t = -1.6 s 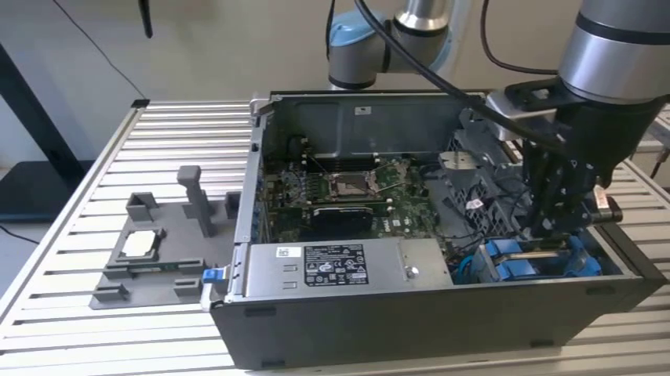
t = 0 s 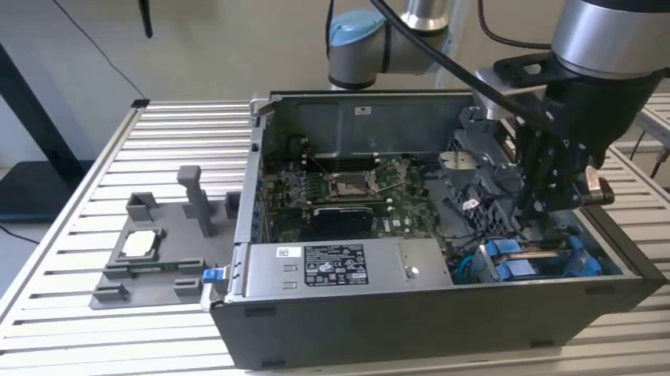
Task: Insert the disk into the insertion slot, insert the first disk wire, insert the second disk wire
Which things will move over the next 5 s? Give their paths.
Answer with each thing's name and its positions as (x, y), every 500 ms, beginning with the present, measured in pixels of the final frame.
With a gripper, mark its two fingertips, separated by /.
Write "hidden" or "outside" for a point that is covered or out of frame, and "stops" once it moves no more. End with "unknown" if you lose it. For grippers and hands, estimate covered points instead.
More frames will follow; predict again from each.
gripper: (526, 204)/(532, 214) (519, 198)/(524, 208) (508, 193)/(513, 202) (507, 193)/(512, 202) (507, 193)/(512, 202) (510, 194)/(515, 203) (511, 197)/(516, 206) (509, 199)/(515, 208) (509, 199)/(515, 208) (513, 202)/(515, 206) (514, 204)/(517, 208)

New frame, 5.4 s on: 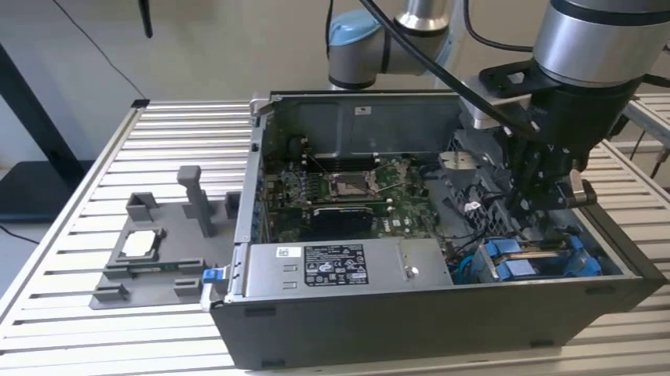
gripper: (516, 208)/(518, 212) (518, 212)/(520, 216) (520, 216)/(523, 219) (523, 219)/(525, 223) (522, 221)/(524, 225) (525, 224)/(527, 228) (527, 229)/(530, 233) (530, 232)/(532, 236) stops

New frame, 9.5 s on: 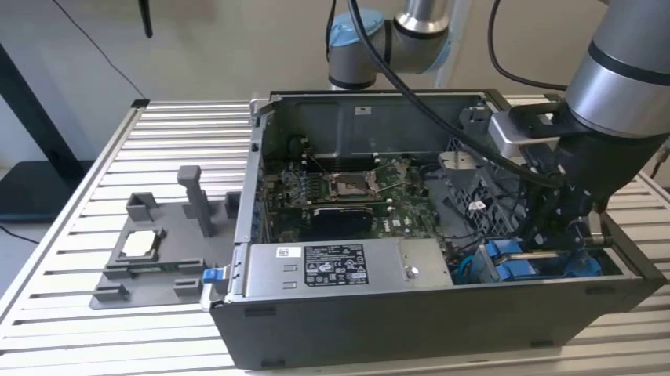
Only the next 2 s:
gripper: (527, 235)/(532, 245) (527, 232)/(532, 242) (528, 228)/(533, 238) (530, 223)/(535, 233) (534, 217)/(539, 227)

